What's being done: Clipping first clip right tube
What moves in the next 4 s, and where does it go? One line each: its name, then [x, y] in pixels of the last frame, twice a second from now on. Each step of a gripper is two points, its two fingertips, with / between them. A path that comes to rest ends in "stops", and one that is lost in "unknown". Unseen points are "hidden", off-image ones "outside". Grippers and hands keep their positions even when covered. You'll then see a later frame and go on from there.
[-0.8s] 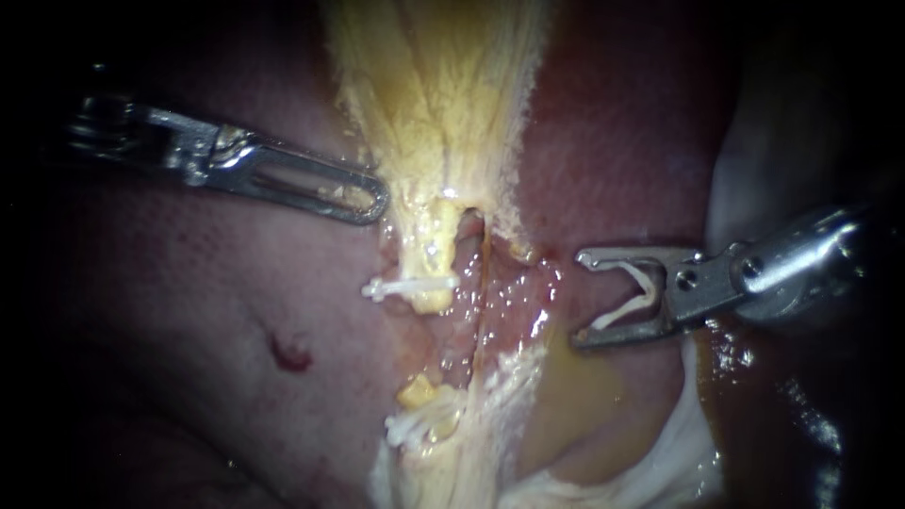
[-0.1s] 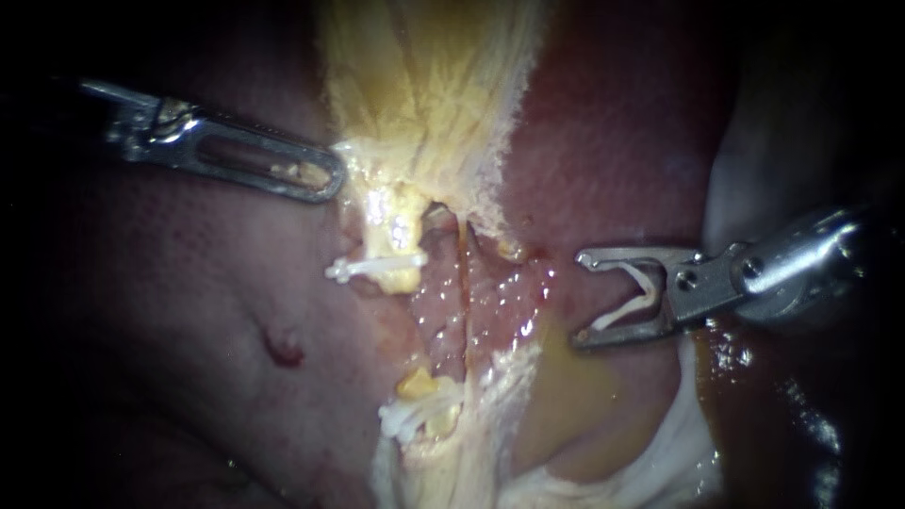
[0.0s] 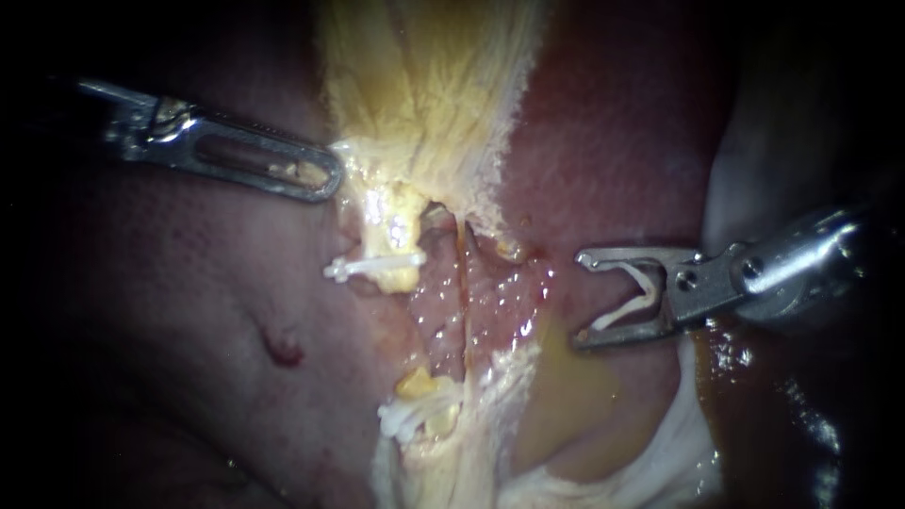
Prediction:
white surgical clip: [626, 297] [569, 331] [527, 341] [501, 339] [477, 353] [474, 376] [477, 401] stops
right gripper: [577, 257]/[573, 341] [519, 294]/[517, 381] [480, 306]/[477, 388] [456, 305]/[450, 383] [427, 325]/[430, 401] [420, 351]/[430, 426] [419, 376]/[435, 452] [419, 384]/[438, 457] [419, 396]/[430, 436]

